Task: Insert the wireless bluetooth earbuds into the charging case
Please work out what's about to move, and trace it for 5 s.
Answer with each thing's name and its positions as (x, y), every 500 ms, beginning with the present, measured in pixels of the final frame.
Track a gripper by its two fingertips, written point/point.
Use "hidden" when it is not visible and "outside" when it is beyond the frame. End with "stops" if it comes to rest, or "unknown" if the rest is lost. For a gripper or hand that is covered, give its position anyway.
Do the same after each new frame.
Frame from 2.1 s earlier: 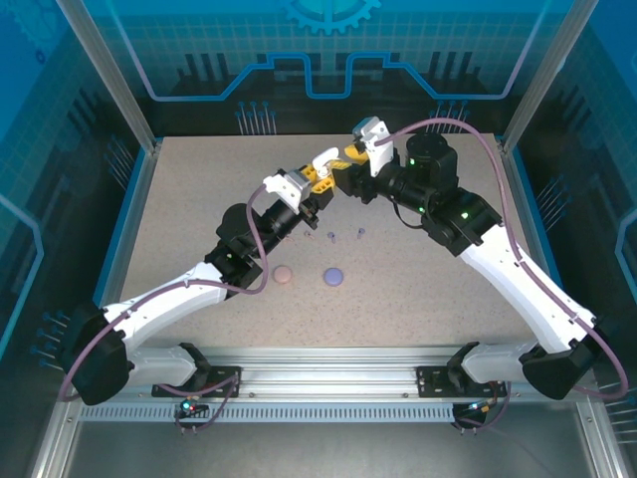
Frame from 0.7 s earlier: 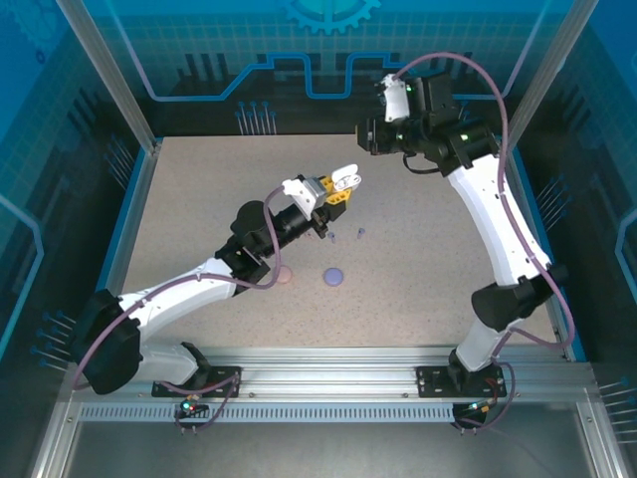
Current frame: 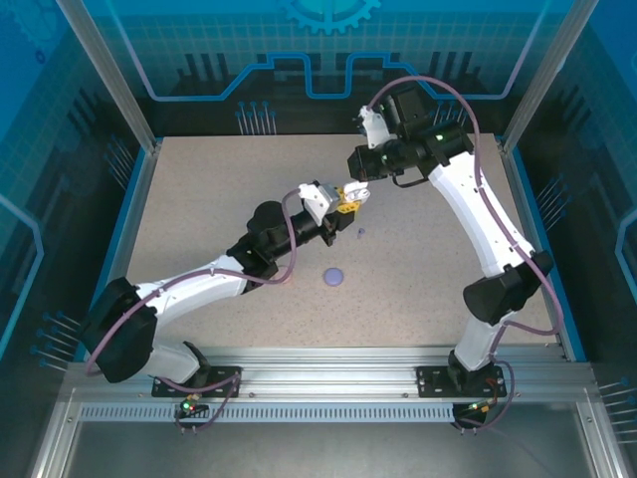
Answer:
white charging case: (356, 192) (362, 191) (405, 210) hidden hidden hidden (423, 216) (423, 216) (423, 216) hidden hidden
robot's left gripper: (352, 194)/(357, 200) (358, 191)/(363, 197) (400, 212)/(405, 214) (428, 217)/(434, 218) (419, 230)/(432, 230) (400, 223)/(426, 228) (385, 191)/(419, 205) (367, 189)/(400, 205) (326, 178)/(361, 196) (268, 199)/(304, 215) (247, 209)/(283, 214)
robot's right gripper: (350, 171)/(352, 171) (386, 183)/(390, 183) (446, 220)/(459, 229) (452, 221)/(466, 235) (449, 219)/(463, 233) (448, 214)/(467, 234) (439, 215)/(460, 234) (439, 224)/(462, 243) (423, 225)/(447, 242) (396, 238)/(423, 250) (348, 247)/(377, 252)

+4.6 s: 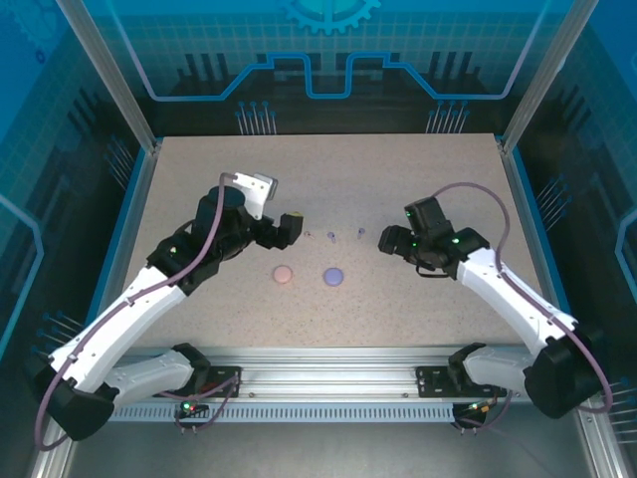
purple charging case: (333, 277) (333, 277) (333, 277) (334, 277) (334, 277) (339, 275) (347, 273) (354, 271) (359, 253) (349, 248) (341, 241)
robot's left gripper: (261, 201)/(297, 215) (244, 208)/(279, 211) (241, 209)/(275, 207) (244, 218)/(276, 212) (249, 224)/(280, 216) (254, 227)/(285, 220) (256, 226)/(287, 221) (274, 232)/(303, 230) (302, 250)/(325, 249) (323, 257)/(339, 255) (330, 251)/(341, 248)
robot's right gripper: (387, 242)/(415, 252) (339, 251)/(368, 253) (324, 263)/(352, 263) (326, 273)/(351, 273) (325, 274)/(347, 276) (324, 275)/(345, 277) (326, 275)/(342, 277) (349, 266)/(363, 270) (353, 247)/(366, 255) (345, 241)/(356, 251) (335, 237)/(346, 247)

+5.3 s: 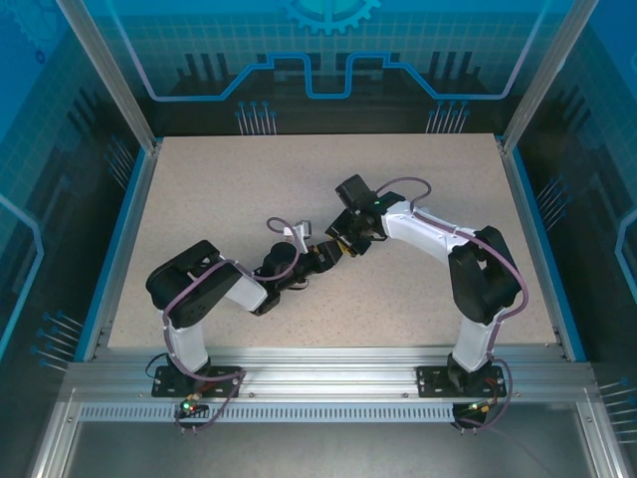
robot's right gripper: (333, 237)/(344, 247) (332, 236)/(343, 247) (332, 224)/(350, 242) (366, 210)/(386, 222) (348, 232)/(364, 233) (341, 238)/(357, 238) (351, 244)/(366, 248) (352, 243)/(360, 243) (351, 243)/(358, 243) (350, 239)/(356, 239) (348, 238)/(349, 238)

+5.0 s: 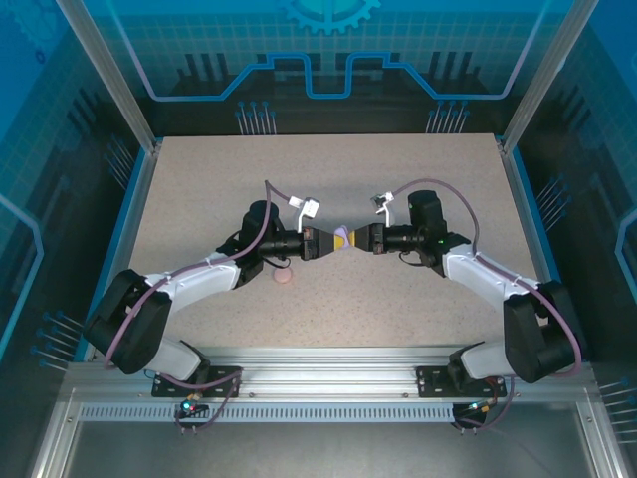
purple charging case: (341, 237) (344, 227) (351, 222) (336, 223) (330, 224) (329, 224) (328, 222) (312, 211) (295, 187) (285, 170) (279, 164)
robot's left gripper: (340, 241)/(342, 242) (336, 239)/(346, 242) (315, 209)/(331, 219) (322, 225)/(332, 231) (325, 231)/(331, 234) (328, 230)/(332, 232) (328, 230)/(330, 230) (311, 218)/(314, 220) (296, 189)/(300, 192) (286, 170)/(291, 173) (283, 168)/(288, 171)
robot's right gripper: (348, 238)/(349, 238) (350, 233)/(350, 233) (361, 219)/(361, 219) (345, 219)/(345, 219) (338, 221)/(338, 221) (337, 222)/(337, 222) (336, 220)/(339, 217) (356, 202)/(371, 198) (333, 231)/(348, 230) (326, 231)/(339, 228) (327, 236)/(338, 233)

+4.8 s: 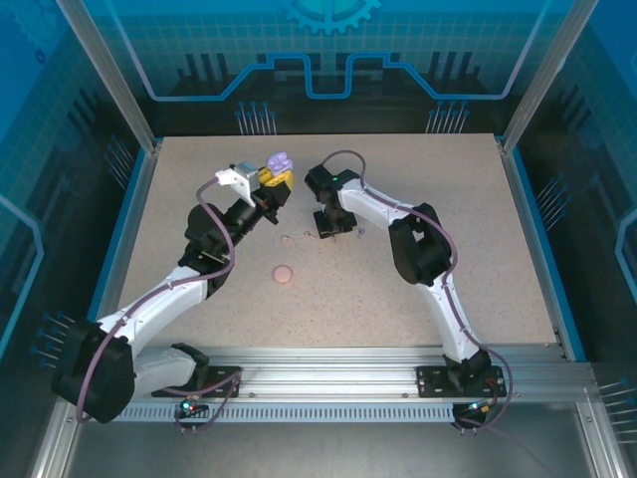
purple charging case: (280, 164) (279, 164) (279, 163) (279, 164) (283, 167) (299, 178) (315, 190) (324, 192) (329, 189) stops
robot's left gripper: (283, 168)/(288, 171) (283, 168)/(288, 171) (283, 168)/(288, 171) (283, 168)/(288, 171) (284, 169)/(289, 172) (292, 180)/(297, 184) (315, 195)/(320, 199) (331, 193)/(336, 198) stops
robot's right gripper: (327, 235)/(339, 233) (327, 236)/(336, 233) (327, 236)/(336, 234) (328, 236)/(333, 235) (335, 242)/(339, 241) (343, 208)/(346, 207) (363, 158)/(367, 158) (341, 166)/(346, 165) (329, 175)/(333, 173) (330, 181)/(334, 179) (328, 183)/(331, 182)

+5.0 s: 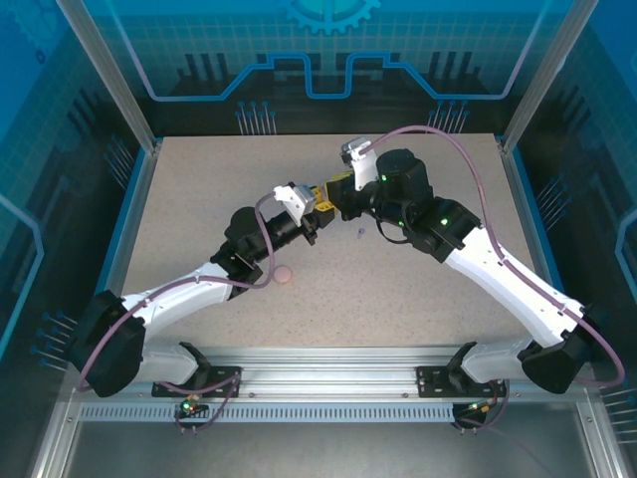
purple charging case: (330, 187) (330, 187) (321, 184) (313, 180) (302, 184) (297, 184) (296, 184) (296, 185) (300, 186) (309, 188) (326, 191)
purple earbud: hidden hidden hidden (312, 184) (301, 188) (296, 188) (295, 188) (295, 189) (299, 190) (307, 192) (323, 195)
robot's left gripper: (334, 192)/(338, 197) (334, 191)/(338, 197) (331, 189)/(335, 194) (315, 184)/(320, 188) (304, 188)/(310, 192) (298, 187)/(303, 191) (298, 187)/(303, 191) (298, 188)/(304, 192) (302, 190)/(307, 194) (309, 191)/(314, 196) (329, 194)/(333, 199)
robot's right gripper: (328, 183)/(331, 182) (318, 191)/(335, 181) (355, 148)/(379, 147) (369, 215)/(388, 221) (353, 219)/(367, 224) (356, 229)/(367, 233) (357, 231)/(365, 234) (359, 231)/(364, 233) (366, 230)/(369, 231) (371, 178)/(376, 179) (369, 158)/(374, 158)

